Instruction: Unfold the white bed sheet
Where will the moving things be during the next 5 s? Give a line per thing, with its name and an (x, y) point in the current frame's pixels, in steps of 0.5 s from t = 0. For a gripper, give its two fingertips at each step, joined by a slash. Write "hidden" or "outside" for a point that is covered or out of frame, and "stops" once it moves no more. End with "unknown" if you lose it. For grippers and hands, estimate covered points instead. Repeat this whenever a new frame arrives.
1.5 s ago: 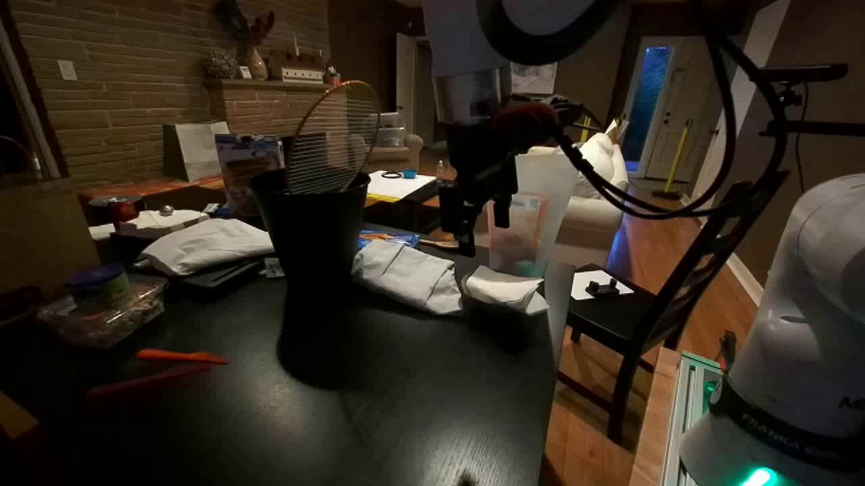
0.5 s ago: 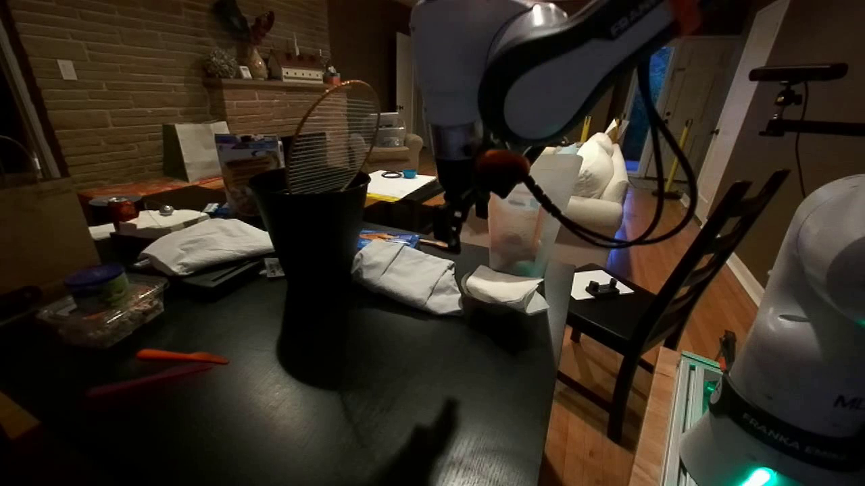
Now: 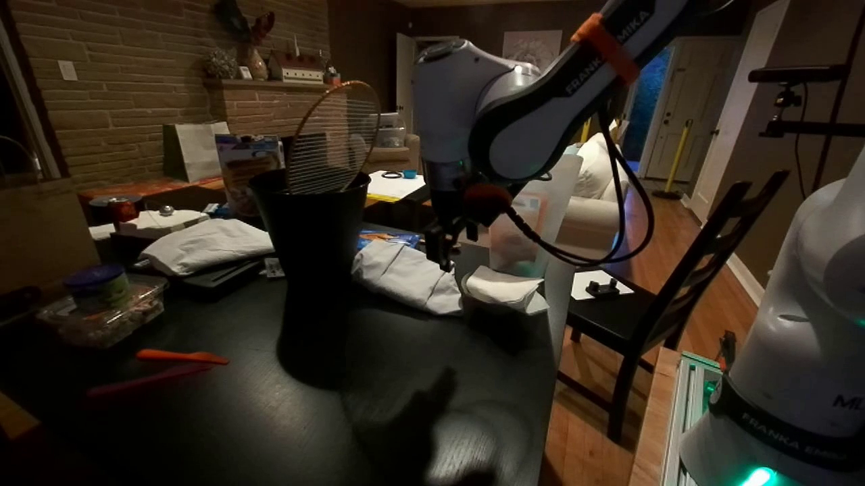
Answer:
white bed sheet: (408, 277) (408, 277) (408, 277) (408, 277) (408, 277) (408, 277) (408, 277) (394, 290) (360, 327) (333, 365) (326, 378)
gripper: (471, 239)/(447, 268) (454, 240)/(424, 260) (454, 261)/(428, 279) (446, 267)/(419, 285) (425, 265)/(399, 283) (412, 280)/(386, 299) (404, 287)/(390, 297) (388, 297)/(386, 299) (348, 331)/(346, 332) (328, 411)/(321, 423) (355, 379)/(348, 405)

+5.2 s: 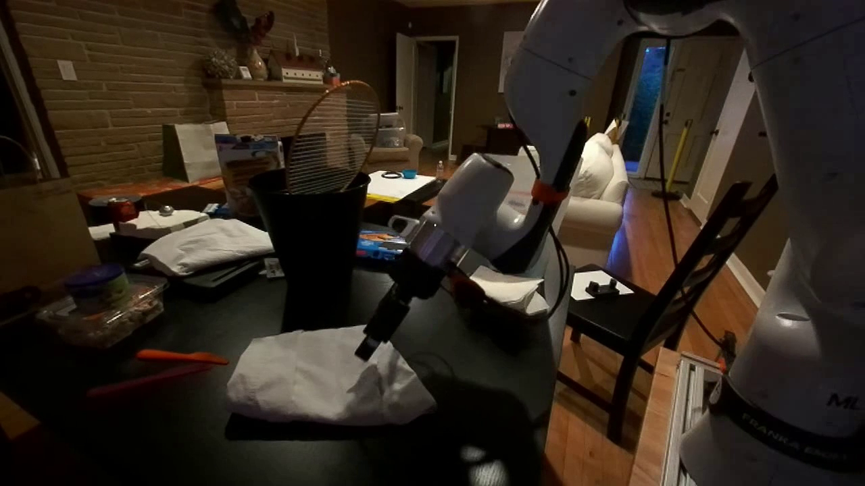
gripper: (369, 340)/(363, 361) (411, 276)/(393, 288) (460, 287)/(443, 304) (446, 270)/(432, 287) (431, 291)/(417, 308) (406, 303)/(390, 321) (391, 312)/(378, 323) (394, 327)/(384, 335) (386, 322)/(375, 330) (375, 329)/(371, 332) (373, 331)/(373, 332)

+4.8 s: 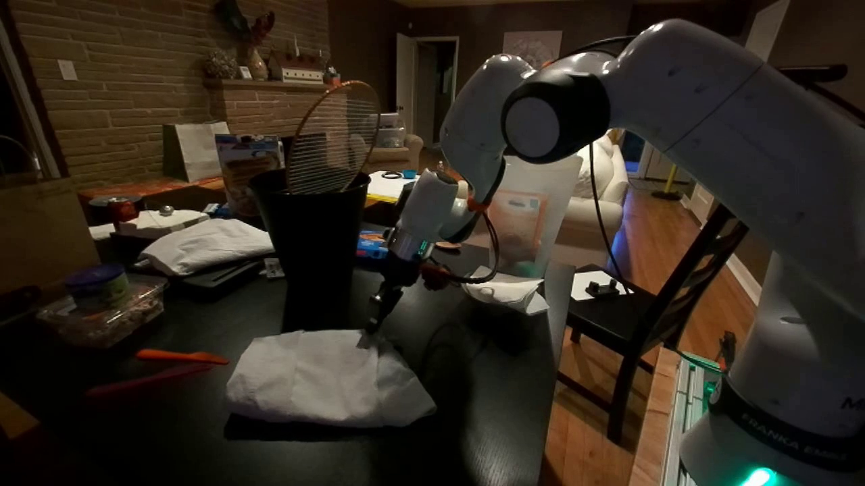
white bed sheet: (327, 381) (325, 364) (322, 347) (320, 339) (320, 365) (320, 391) (320, 404) stops
gripper: (375, 333)/(374, 333) (367, 297)/(367, 298) (350, 243)/(350, 243) (349, 249)/(349, 249) (324, 284)/(325, 285) (294, 365)/(301, 372) (308, 339)/(338, 359) (374, 267)/(394, 292) (378, 263)/(389, 290) (373, 287)/(363, 318) (365, 299)/(347, 329)

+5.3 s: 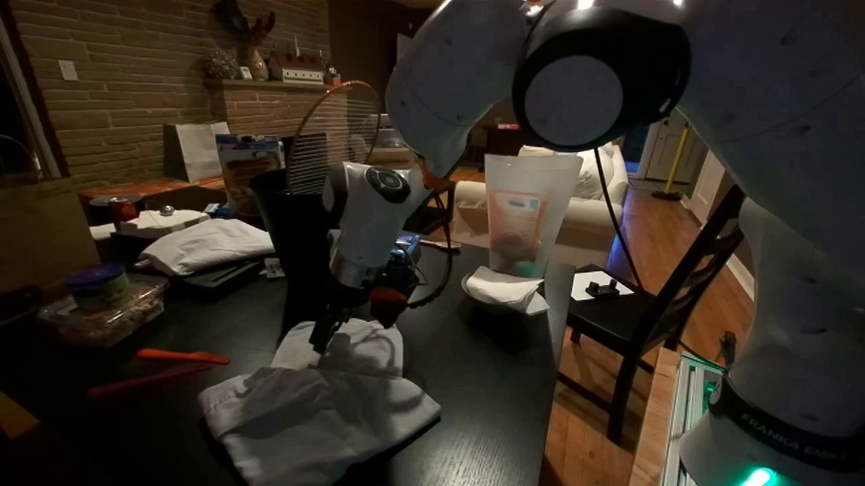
white bed sheet: (320, 404) (334, 401) (364, 378) (375, 358) (387, 339) (387, 339) (387, 339) (387, 339) (387, 339) (385, 339) (376, 336)
gripper: (345, 322)/(322, 350) (373, 340)/(350, 367) (408, 328)/(383, 351) (424, 292)/(399, 312) (404, 284)/(376, 299) (418, 293)/(397, 301) (415, 303)/(405, 306) (414, 306)/(401, 310) (412, 311)/(401, 315) (403, 314)/(401, 315) (349, 295)/(347, 295)

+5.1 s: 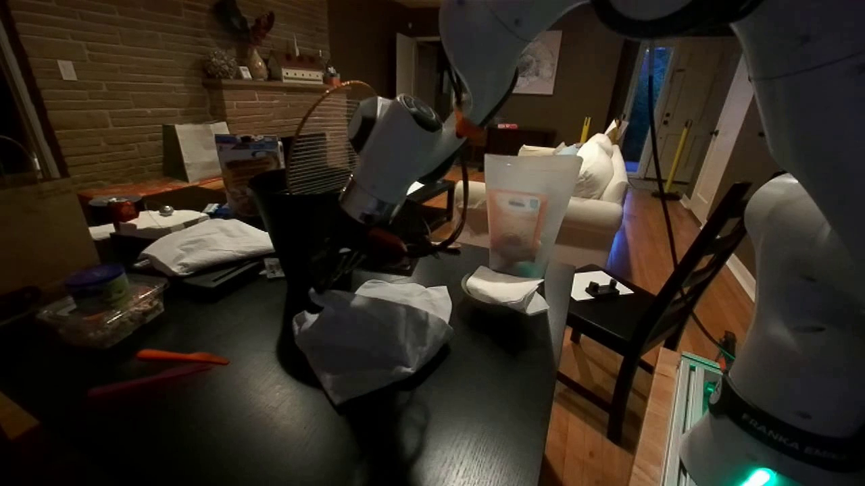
white bed sheet: (373, 335) (358, 335) (301, 359) (296, 373) (290, 387) (286, 397) (286, 397) (287, 397) (288, 396) (318, 381) (335, 371)
gripper: (322, 291)/(319, 292) (289, 292)/(286, 293) (130, 326)/(126, 328) (58, 361)/(34, 384) (271, 295)/(253, 327) (363, 278)/(347, 311) (376, 283)/(359, 315) (400, 300)/(382, 327) (411, 318)/(390, 343) (449, 287)/(426, 308) (440, 268)/(418, 288)

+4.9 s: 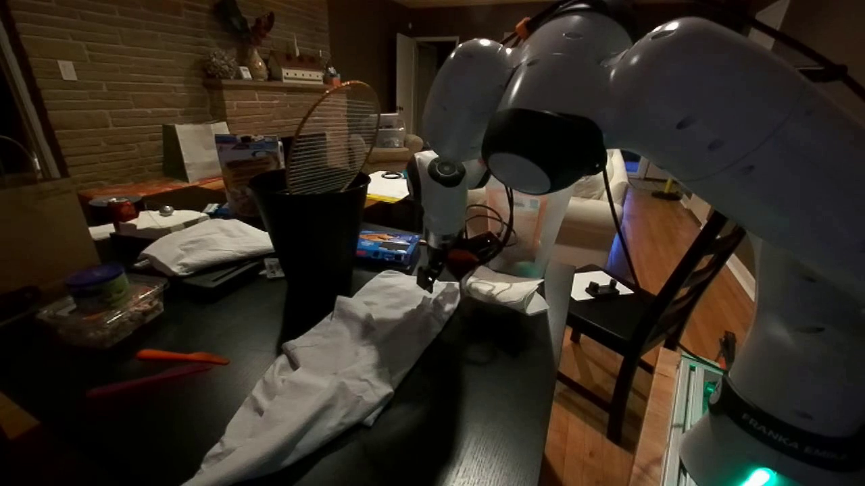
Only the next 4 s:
white bed sheet: (335, 371) (335, 371) (335, 371) (335, 371) (335, 371) (334, 370) (330, 372) (315, 378) (304, 382)
gripper: (454, 270)/(432, 290) (387, 259)/(362, 279) (368, 288)/(342, 309) (368, 290)/(348, 307) (369, 295)/(354, 310) (350, 309)/(348, 312) (304, 295)/(303, 296) (192, 279)/(192, 280) (207, 288)/(203, 305)

